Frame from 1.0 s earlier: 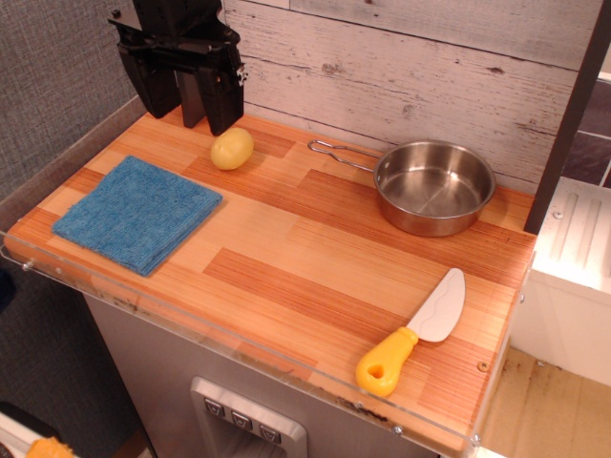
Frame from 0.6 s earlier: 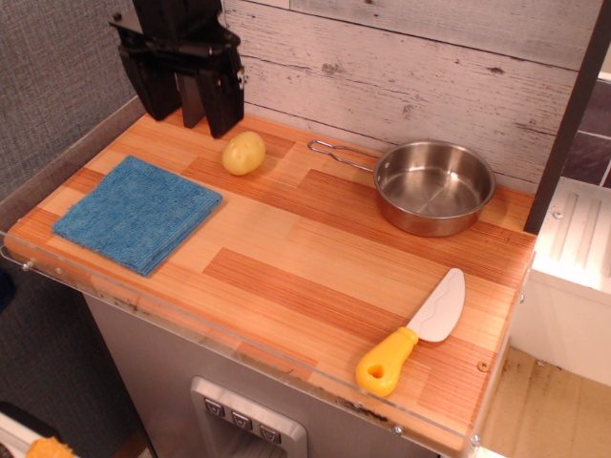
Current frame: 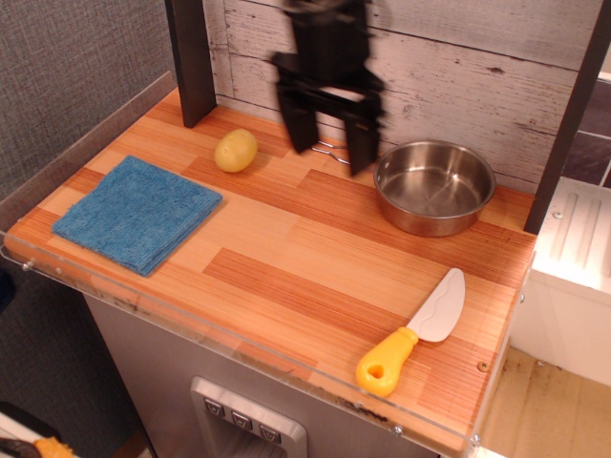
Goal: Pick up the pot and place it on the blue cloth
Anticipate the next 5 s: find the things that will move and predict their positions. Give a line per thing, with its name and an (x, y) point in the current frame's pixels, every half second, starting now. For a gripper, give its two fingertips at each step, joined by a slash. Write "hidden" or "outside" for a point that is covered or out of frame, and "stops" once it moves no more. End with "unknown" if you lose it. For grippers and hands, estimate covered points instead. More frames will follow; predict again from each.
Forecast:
small steel pot with wire handle: (432, 187) (432, 187) (432, 187) (430, 187) (416, 187) (382, 172) (310, 103) (171, 97) (107, 150) (117, 167) (122, 179)
black robot gripper: (303, 150)/(357, 173) (385, 190)/(444, 220) (409, 200)/(467, 230) (420, 212)/(470, 243) (432, 217)/(454, 236) (418, 197)/(426, 204) (337, 114)/(344, 120) (188, 107)/(192, 113) (120, 164)/(122, 171) (131, 182)/(133, 188) (151, 169)/(168, 177)

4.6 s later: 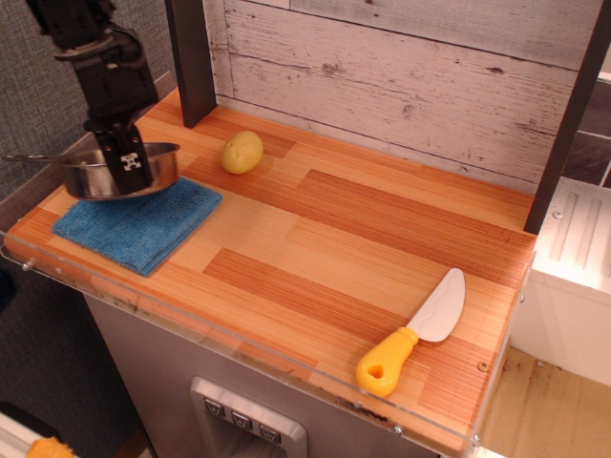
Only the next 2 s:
small steel pot with wire handle: (119, 171) (123, 182) (126, 192) stops
black robot gripper: (133, 185)/(136, 192) (156, 165)/(176, 174) (180, 145)/(216, 156) (200, 140)/(248, 156) (218, 146)/(274, 167)

